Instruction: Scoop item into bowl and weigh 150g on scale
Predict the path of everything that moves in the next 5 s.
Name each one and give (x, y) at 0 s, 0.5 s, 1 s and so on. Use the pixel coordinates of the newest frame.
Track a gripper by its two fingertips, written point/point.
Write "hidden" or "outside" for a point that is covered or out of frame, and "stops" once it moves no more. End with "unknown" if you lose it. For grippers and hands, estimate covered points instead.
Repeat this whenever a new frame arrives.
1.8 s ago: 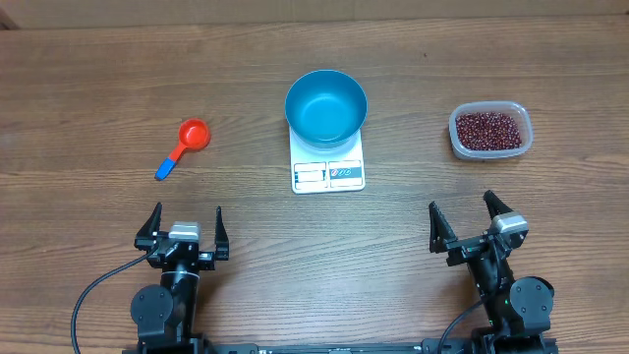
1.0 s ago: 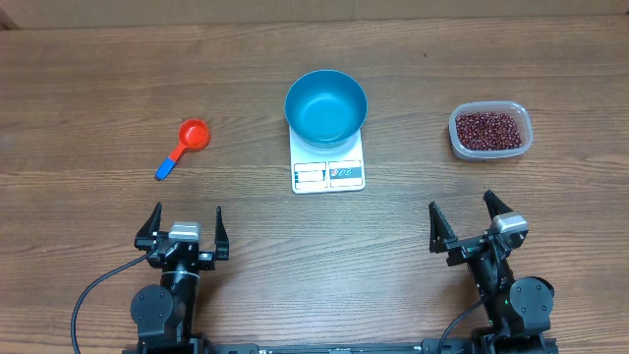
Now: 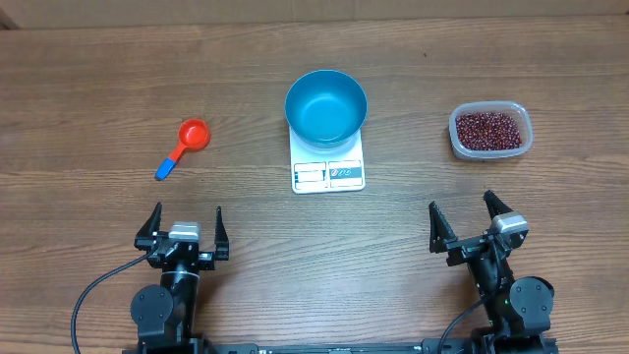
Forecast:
robot's left gripper: (163, 205)/(218, 209) (162, 205)/(217, 209) (162, 205)/(217, 207) (154, 191)/(212, 194) (164, 162)/(218, 167) (157, 139)/(208, 139) (138, 114)/(183, 112) (132, 113)/(173, 115) (173, 120)/(199, 126) (189, 130)/(194, 131) (172, 128)/(173, 128)

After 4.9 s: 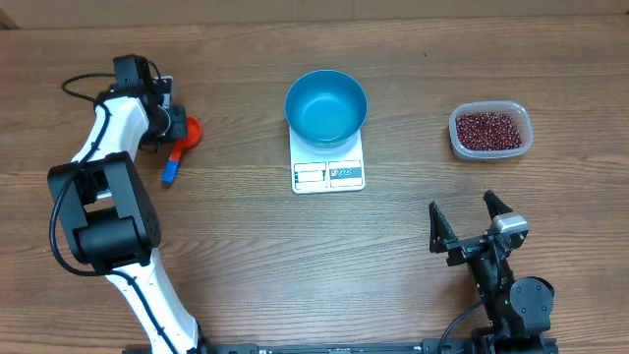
red scoop with blue handle: (182, 144) (173, 124) (167, 114) (178, 145) (204, 168) (205, 157) (205, 154) (207, 151) (218, 153) (238, 165) (246, 180)
robot's left gripper: (175, 131)/(175, 131) (156, 101)/(156, 101) (149, 119)/(149, 118) (167, 155)/(167, 154) (195, 175)/(195, 175) (195, 159)/(195, 159) (194, 154)/(194, 153) (195, 155)/(195, 154) (212, 162)/(212, 161) (236, 173)/(236, 172) (237, 193)/(237, 193)
robot's right gripper: (434, 205)/(484, 193) (434, 205)/(484, 193) (434, 205)/(484, 193) (434, 205)/(484, 193) (434, 205)/(484, 193) (425, 209)/(463, 194) (409, 223)/(438, 208) (400, 201)/(425, 187) (363, 180)/(381, 171) (323, 173)/(337, 168) (289, 186)/(306, 180)

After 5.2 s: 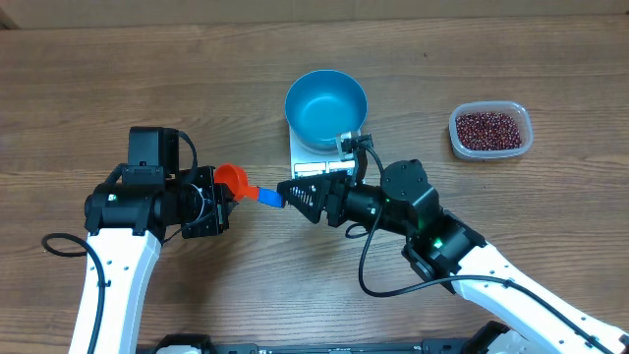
red scoop with blue handle: (245, 187) (254, 196) (262, 200) (265, 198) (265, 197) (266, 196) (267, 197) (273, 197) (298, 195) (321, 177) (376, 168)
robot's left gripper: (234, 200)/(234, 200) (239, 208)/(239, 208) (247, 217)/(247, 216) (251, 212)/(251, 211) (250, 211)/(250, 210) (250, 209)/(250, 209) (251, 208)/(251, 208) (252, 214)/(257, 190) (227, 173)/(238, 154) (223, 133)/(243, 120) (229, 123)/(253, 113)
robot's right gripper: (281, 188)/(298, 182) (266, 202)/(276, 200) (266, 203)/(273, 202) (265, 206)/(271, 206) (265, 204)/(269, 204) (265, 203)/(268, 203) (267, 203)/(267, 203) (275, 201)/(275, 201) (301, 200)/(301, 200) (320, 179)/(320, 179) (381, 170)/(381, 170)

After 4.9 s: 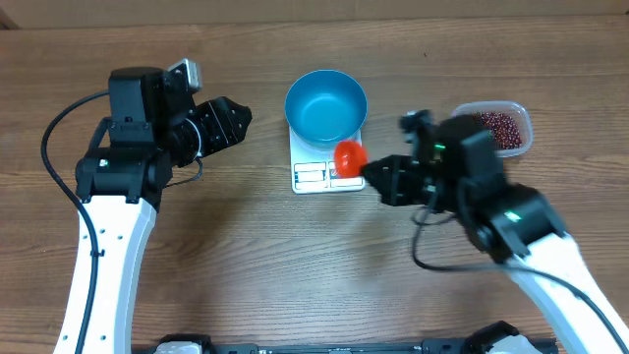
red scoop with blue handle: (366, 165) (419, 179) (456, 158) (494, 136) (500, 133) stops
robot's left gripper: (227, 123)/(250, 113) (231, 130)/(256, 123) (225, 126)/(255, 121) (301, 144)/(304, 145) (344, 176)/(345, 176) (337, 172)/(337, 172) stops
robot's right gripper: (366, 171)/(366, 171) (418, 187)/(418, 187) (448, 145)/(448, 145) (494, 135)/(494, 135) stops

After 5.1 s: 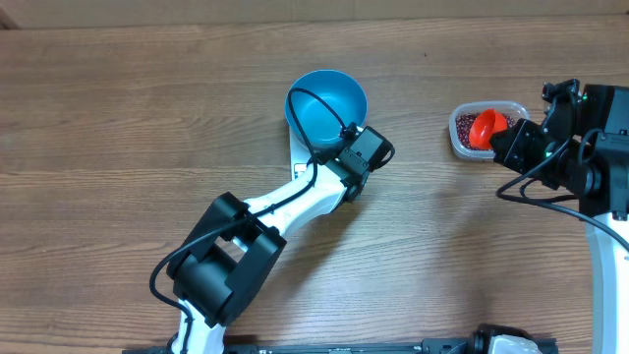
robot's left gripper: (336, 169)/(336, 169) (337, 170)/(337, 170) (343, 161)/(343, 161) (297, 136)/(297, 136) (268, 146)/(271, 148) (250, 137)/(294, 163) stops

